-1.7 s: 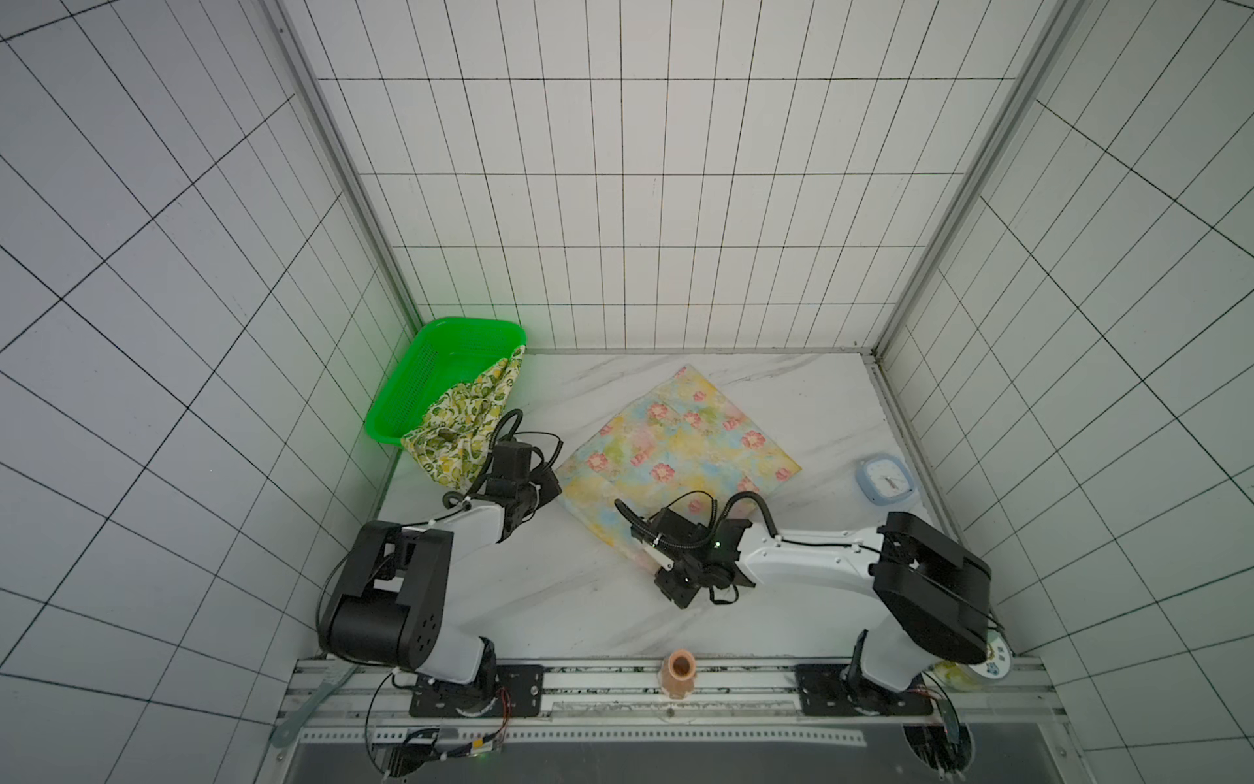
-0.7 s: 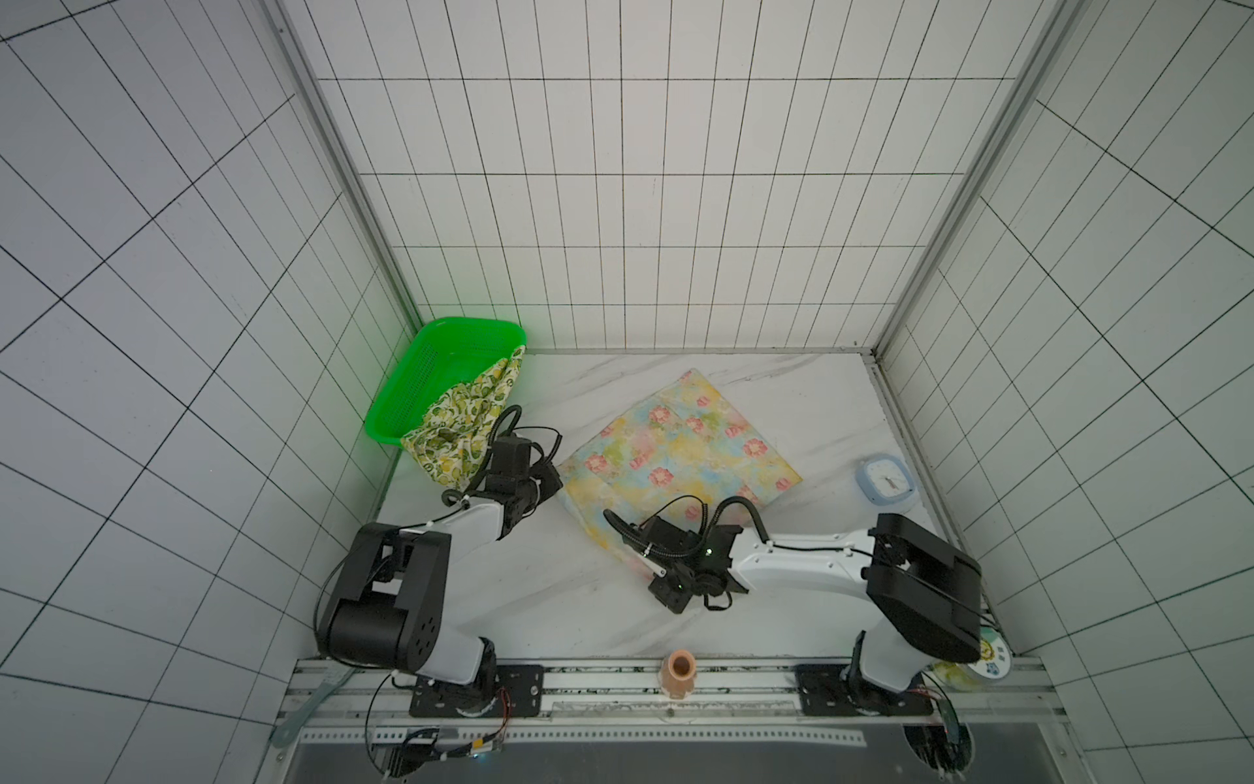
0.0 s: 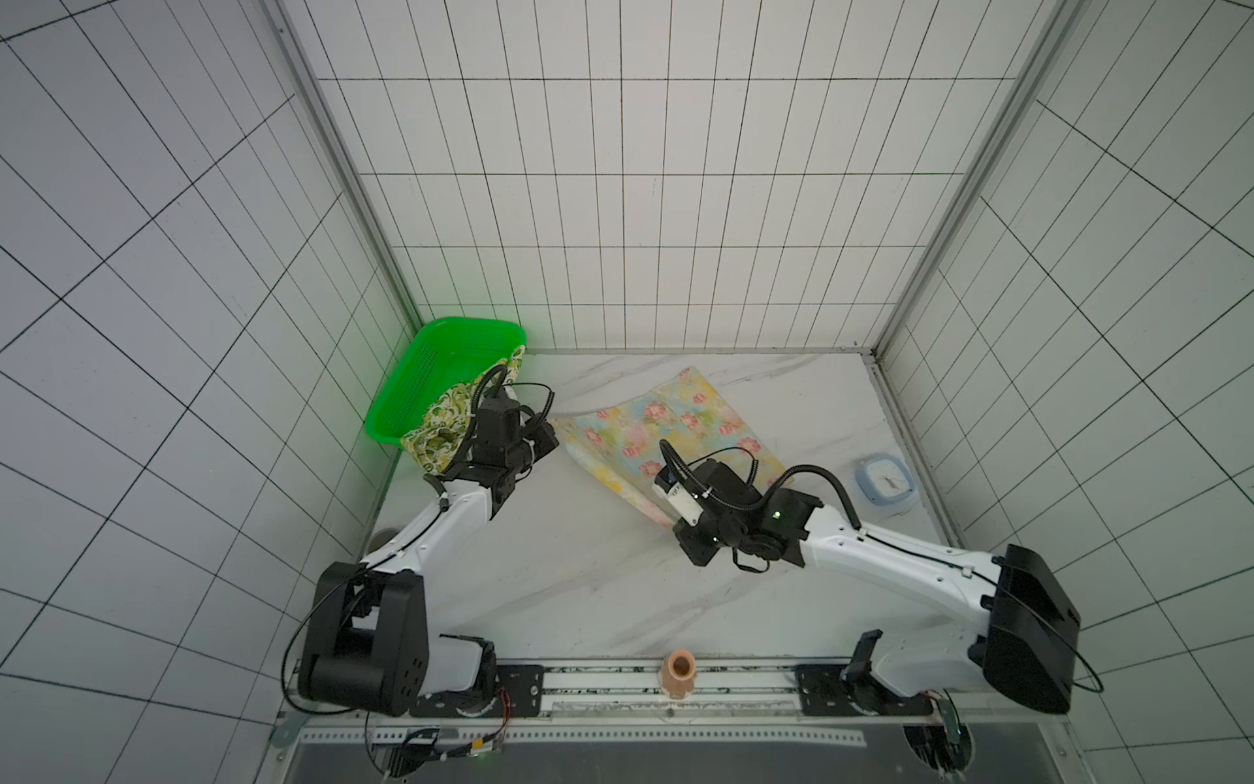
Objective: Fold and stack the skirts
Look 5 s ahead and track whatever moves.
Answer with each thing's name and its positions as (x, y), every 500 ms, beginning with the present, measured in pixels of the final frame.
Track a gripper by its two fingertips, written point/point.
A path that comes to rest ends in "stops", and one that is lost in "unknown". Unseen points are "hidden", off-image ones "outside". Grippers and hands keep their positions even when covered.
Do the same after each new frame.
pastel floral skirt: (666, 447) (643, 460) (626, 477) (617, 498) (635, 510) (638, 505) (640, 503) (641, 499) (638, 493) (633, 485) (629, 476)
robot's left gripper: (549, 428)/(550, 428) (528, 421)/(528, 421) (505, 434)/(506, 433) (530, 433)/(531, 433) (587, 411)/(588, 411) (608, 406)/(609, 406) (617, 409)/(617, 409) (624, 408)/(625, 407) (627, 404)/(628, 404) (628, 406)/(628, 406) (571, 382)/(571, 382)
robot's right gripper: (675, 532)/(677, 531) (661, 534)/(662, 533) (635, 550)/(636, 548) (640, 559)/(641, 558) (686, 545)/(688, 544) (700, 533)/(701, 533) (707, 532)/(708, 531) (709, 532)/(710, 531) (704, 544)/(721, 540) (709, 531)/(711, 531) (669, 524)/(671, 522)

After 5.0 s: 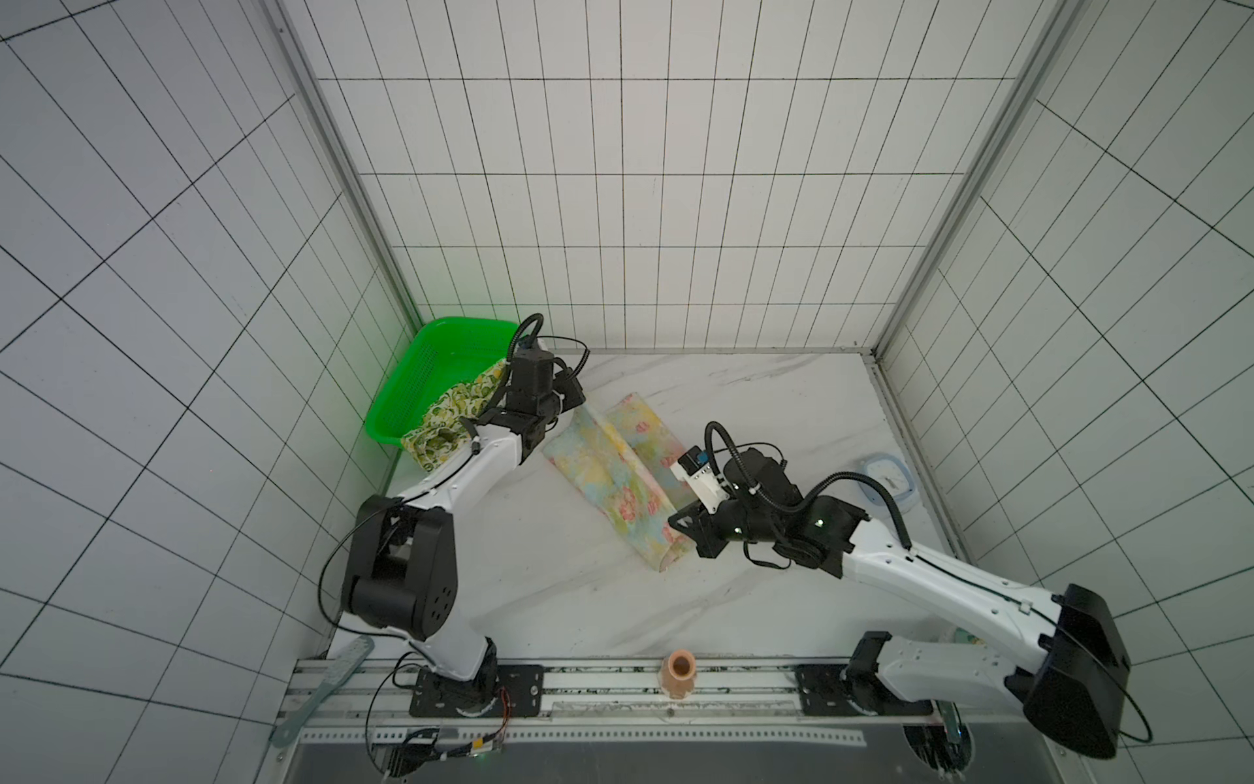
pastel floral skirt: (629, 476) (619, 493) (609, 501) (623, 500) (636, 495) (640, 494) (643, 492) (648, 494) (655, 494) stops
robot's left gripper: (571, 382)/(571, 382) (508, 420)/(509, 420) (521, 416)/(521, 416) (592, 393)/(593, 393) (628, 392)/(628, 392) (639, 393)/(639, 393) (645, 394)/(645, 394) (654, 394)/(655, 394) (661, 398)/(662, 398) (668, 402)/(669, 402) (669, 404)/(672, 402)
robot's right gripper: (669, 524)/(671, 522) (628, 581)/(629, 579) (617, 584)/(618, 582) (672, 549)/(673, 548) (694, 541)/(695, 541) (695, 544)/(696, 544) (699, 547)/(700, 547) (704, 547)/(705, 547) (709, 547)/(710, 547) stops

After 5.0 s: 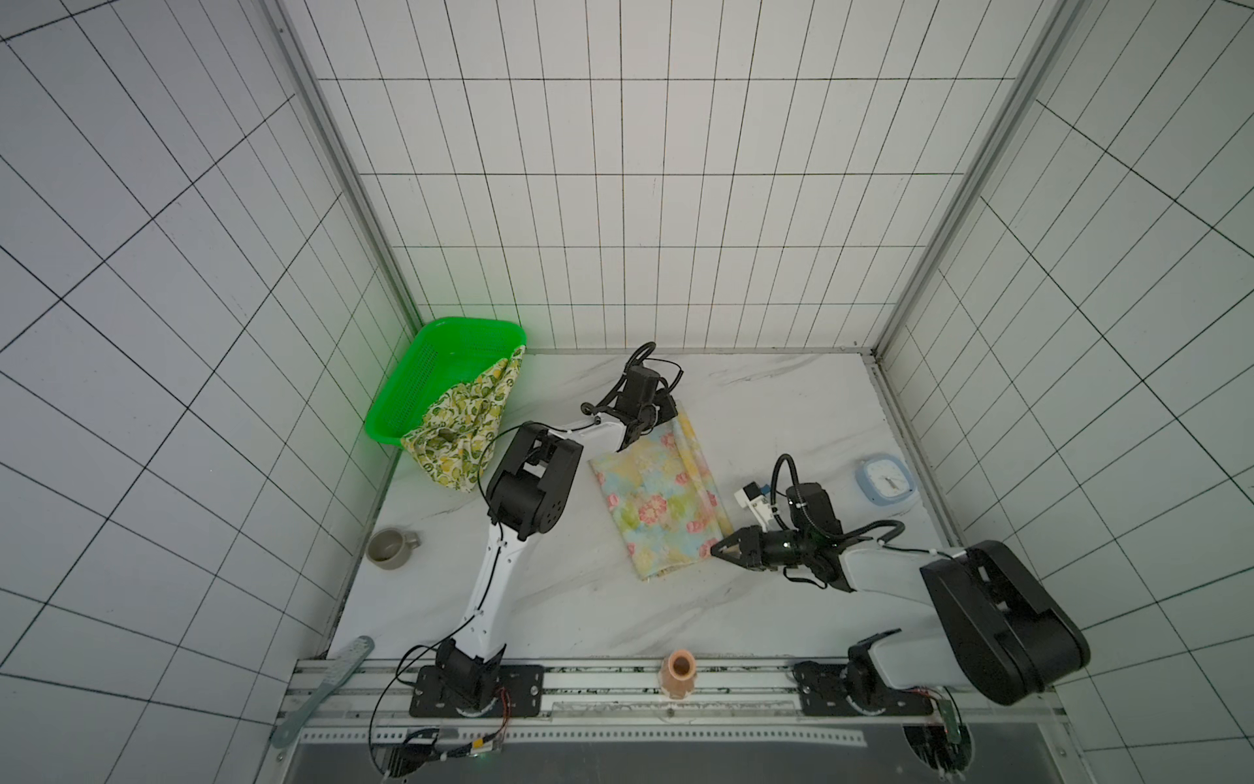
robot's left gripper: (669, 404)/(672, 402) (663, 395)/(672, 390) (652, 423)/(661, 418) (637, 466)/(646, 461) (644, 478)/(653, 475) (647, 486)/(656, 483) (645, 488)/(655, 485) (664, 410)/(680, 407) (660, 402)/(678, 398) stops
robot's right gripper: (710, 551)/(714, 552) (715, 555)/(726, 558) (710, 513)/(725, 515) (715, 520)/(718, 520) (723, 497)/(725, 497) (732, 504)/(734, 504) (730, 503)/(741, 504) (724, 498)/(740, 498) (725, 502)/(742, 503) stops

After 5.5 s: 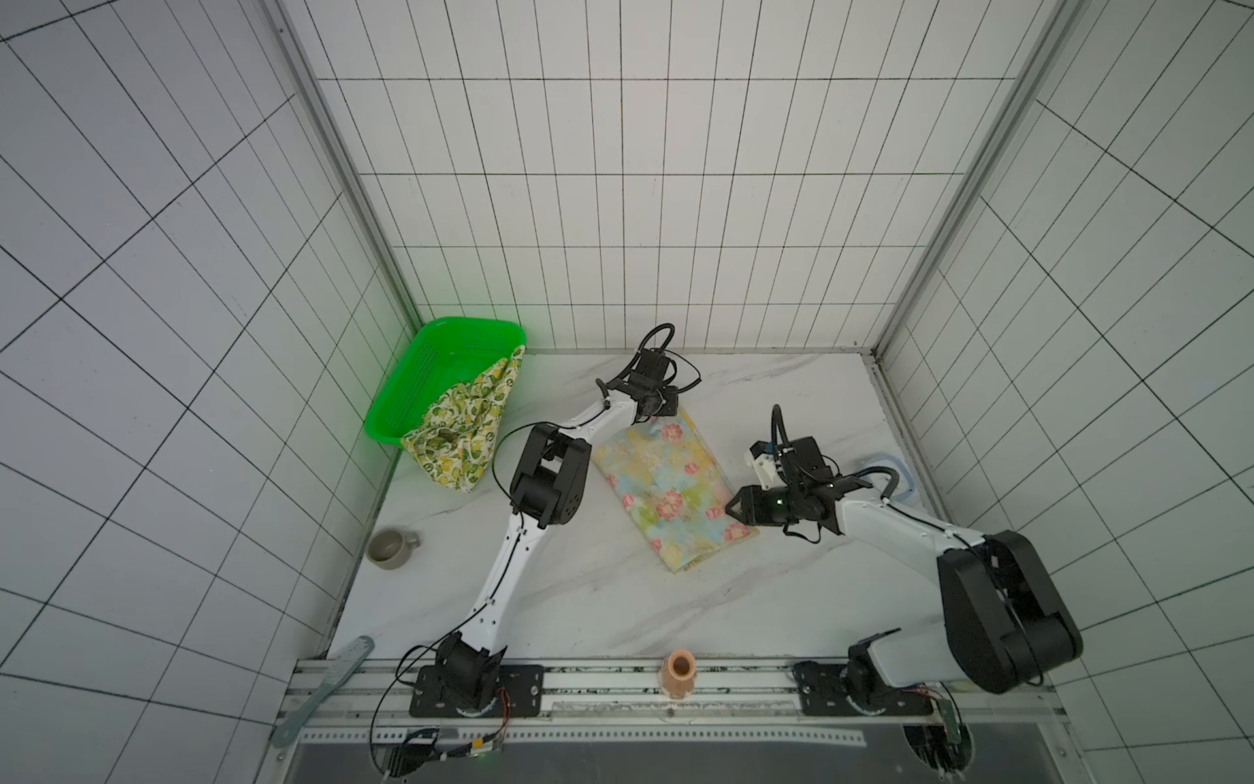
pastel floral skirt: (670, 486) (668, 486) (662, 484) (664, 466) (670, 423) (667, 385) (682, 367) (655, 412) (623, 461) (609, 484) (621, 486)
robot's left gripper: (669, 402)/(670, 402) (668, 400)/(669, 400) (663, 382)/(664, 382) (641, 364)/(642, 363) (589, 295)/(590, 295) (591, 249)/(592, 249) (621, 234)/(621, 234) (568, 324)/(569, 323) (516, 400)/(517, 399) (537, 396)/(538, 396) (583, 383)/(584, 383)
robot's right gripper: (726, 510)/(741, 511) (725, 514)/(741, 515) (715, 523)/(730, 522) (726, 506)/(727, 506) (732, 426)/(734, 426) (747, 385)/(749, 384) (778, 353)/(780, 353) (711, 448)/(713, 447) (662, 539)/(663, 538) (674, 516)/(676, 516) (703, 500)/(704, 500)

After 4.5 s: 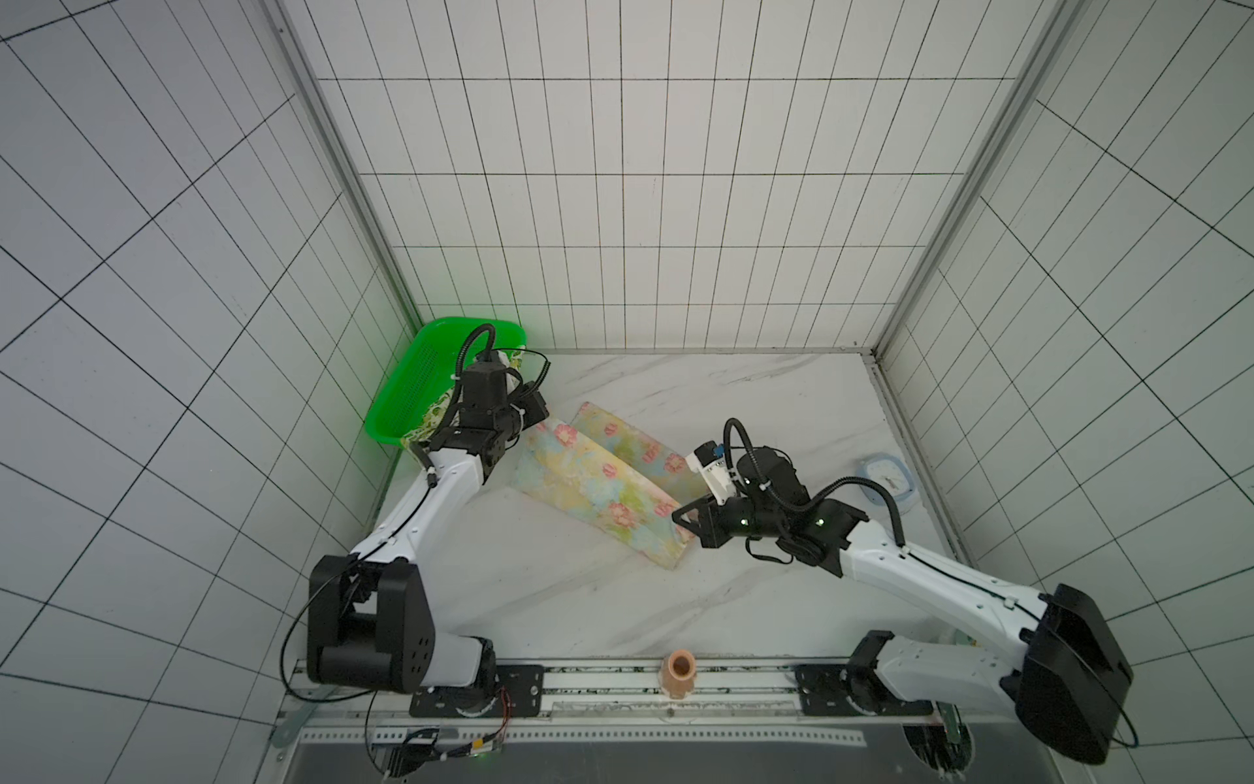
pastel floral skirt: (609, 484) (621, 486) (622, 479) (615, 470) (609, 463) (607, 459) (607, 459) (607, 459) (611, 459) (630, 471) (659, 502)
robot's left gripper: (537, 396)/(538, 396) (583, 383)/(584, 383) (586, 384)/(587, 384) (569, 395)/(569, 394) (564, 391)/(565, 391) (542, 383)/(557, 372) (575, 392)/(590, 385) (576, 412)/(590, 406) (607, 430)/(622, 426) (642, 457)/(657, 455) (657, 487)/(672, 488)
robot's right gripper: (674, 516)/(676, 516) (703, 500)/(704, 500) (704, 485)/(705, 485) (692, 474)/(694, 473) (694, 466)/(695, 465) (692, 439)/(711, 437) (687, 446)/(703, 444) (697, 477)/(699, 477) (689, 463)/(709, 459) (712, 442)/(732, 442) (722, 480)/(742, 481)

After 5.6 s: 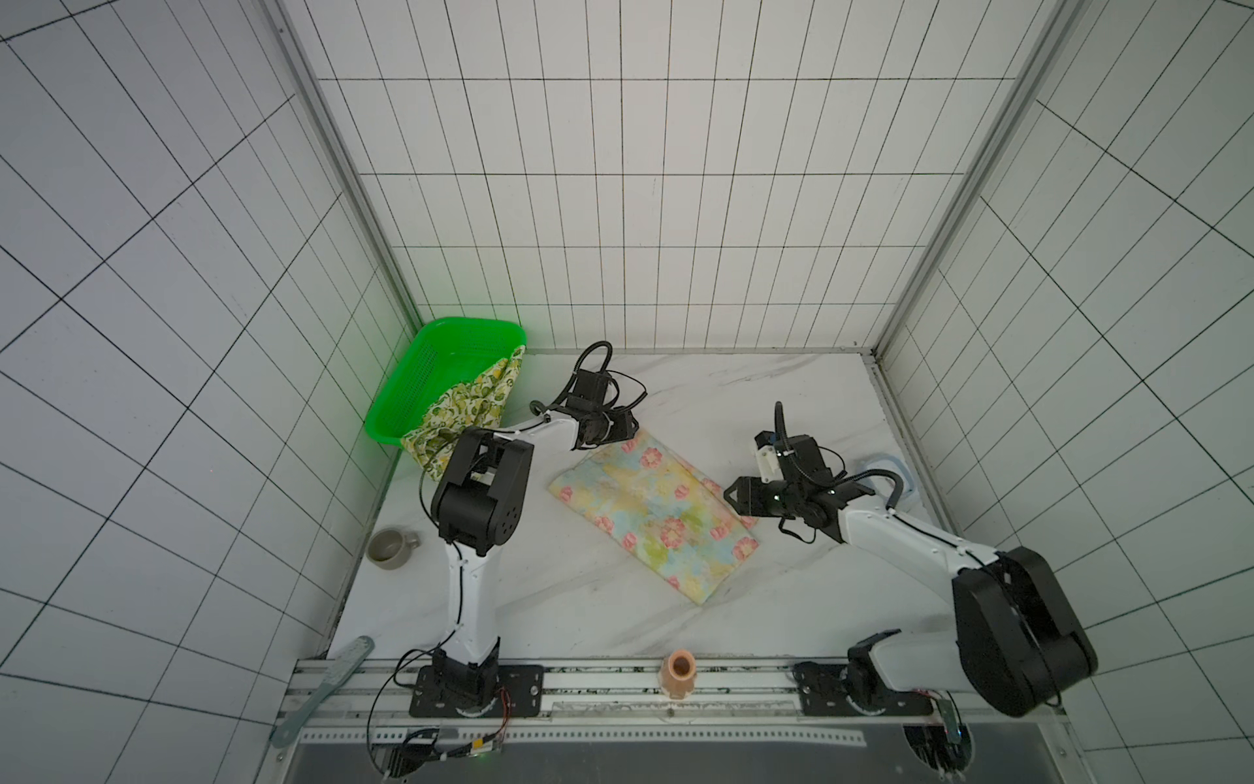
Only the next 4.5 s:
pastel floral skirt: (654, 512) (654, 512) (654, 512) (654, 512) (649, 506) (645, 502) (645, 501) (645, 500) (643, 469) (640, 440)
robot's left gripper: (621, 430)/(638, 426) (628, 422)/(643, 420) (628, 426)/(642, 424) (636, 425)/(636, 425) (628, 417)/(628, 417) (624, 413)/(625, 413) (625, 409)/(625, 409) (624, 409)/(624, 409) (601, 375)/(601, 375) (575, 328)/(576, 328)
robot's right gripper: (724, 495)/(746, 496) (725, 504)/(746, 505) (729, 517)/(751, 517) (733, 525)/(755, 526) (731, 525)/(742, 525) (727, 530)/(747, 530) (727, 529)/(753, 527) (733, 527)/(735, 527) (734, 478)/(735, 478) (702, 463)/(703, 462)

